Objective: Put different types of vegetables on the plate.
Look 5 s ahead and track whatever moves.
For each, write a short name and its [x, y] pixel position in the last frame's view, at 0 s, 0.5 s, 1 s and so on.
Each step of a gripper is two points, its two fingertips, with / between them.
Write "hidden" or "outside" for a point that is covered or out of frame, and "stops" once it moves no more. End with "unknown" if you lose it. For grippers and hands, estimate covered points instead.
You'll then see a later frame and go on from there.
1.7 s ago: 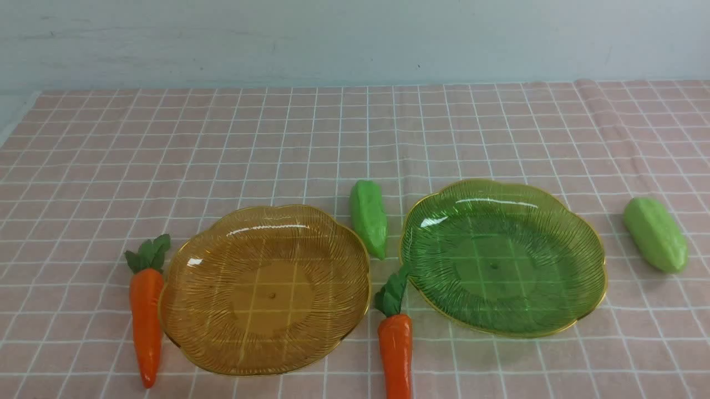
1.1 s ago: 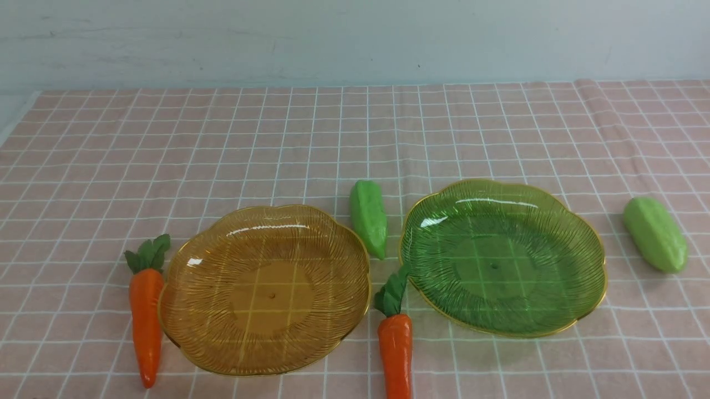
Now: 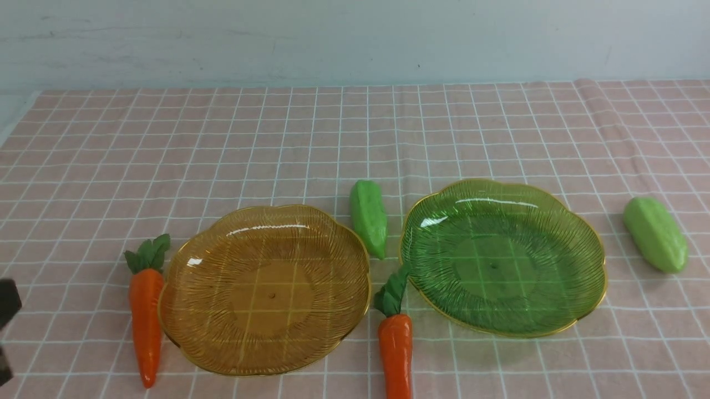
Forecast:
orange toy carrot: [146, 306] [146, 306] [146, 306] [142, 310] [130, 314] [145, 282] [243, 239] [267, 262] stops
green bitter gourd: [656, 234] [656, 234] [656, 234] [656, 234] [656, 234] [656, 234] [656, 234] [655, 234] [653, 233] [644, 209] [625, 149]
amber plastic plate: [265, 289] [265, 289] [264, 289] [258, 277] [255, 260] [273, 272] stops
robot's left gripper: outside [89, 324]/[89, 324] [128, 262]/[131, 261] [136, 288]/[177, 280] [147, 291]/[164, 288] [154, 242]/[171, 238] [255, 198]/[279, 192] [259, 204]/[275, 204] [355, 307]/[357, 308] [350, 346]/[387, 365] [361, 368]/[407, 388]
robot's right gripper: outside outside outside outside outside outside outside outside [636, 224]/[681, 233] [636, 218]/[671, 226] [599, 154]/[634, 161]

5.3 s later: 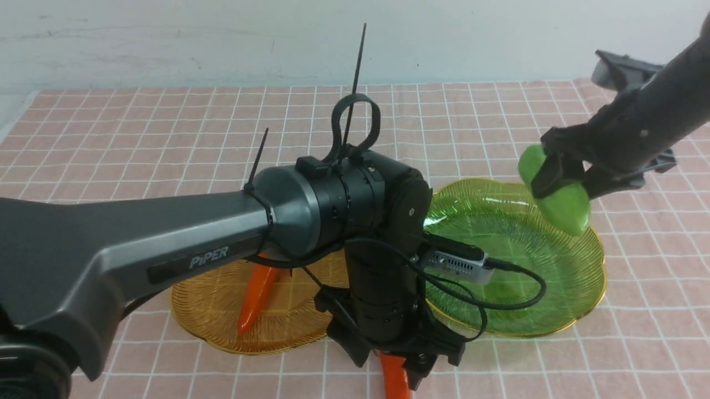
orange toy carrot: [395, 339] [393, 341] [394, 317] [322, 238] [280, 211] [291, 236] [301, 261] stops
green bitter gourd: hidden hidden hidden [376, 207] [376, 207] [376, 207] [376, 207] [376, 207] [398, 166] [444, 209] [478, 240]
green bitter gourd: [555, 190] [541, 241] [542, 257] [546, 253] stops
robot's left gripper: [379, 372]/[425, 390] [383, 392]/outside [395, 390]/[412, 397] [268, 225]/[286, 227] [281, 264]/[326, 268] [334, 164]/[375, 163] [365, 191]/[402, 191] [382, 194]/[405, 191] [434, 166]/[459, 167] [460, 209]/[509, 217] [464, 96]/[464, 96]
robot's right gripper: [541, 191]/[573, 195] [523, 213]/[560, 217] [530, 196]/[572, 200] [583, 134]/[631, 134] [692, 49]/outside [693, 48]/outside [693, 49]/outside [693, 49]/outside [691, 45]/outside outside outside

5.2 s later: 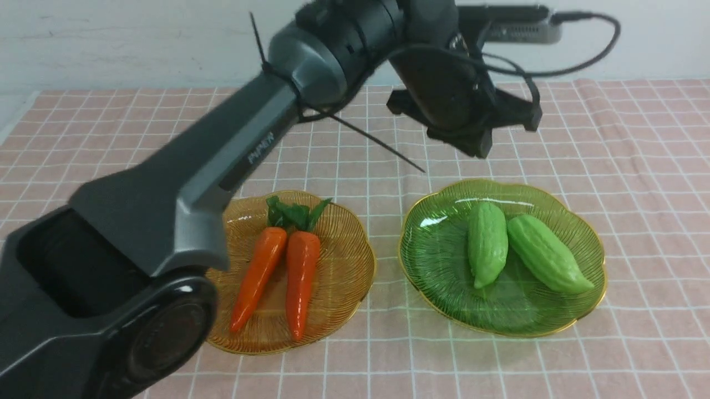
robot's left gripper: [368, 114]/[368, 114] [223, 253]/[223, 253] [188, 287]/[188, 287] [179, 280]/[179, 280] [160, 275]/[160, 275] [48, 373]/[48, 373] outside outside stops

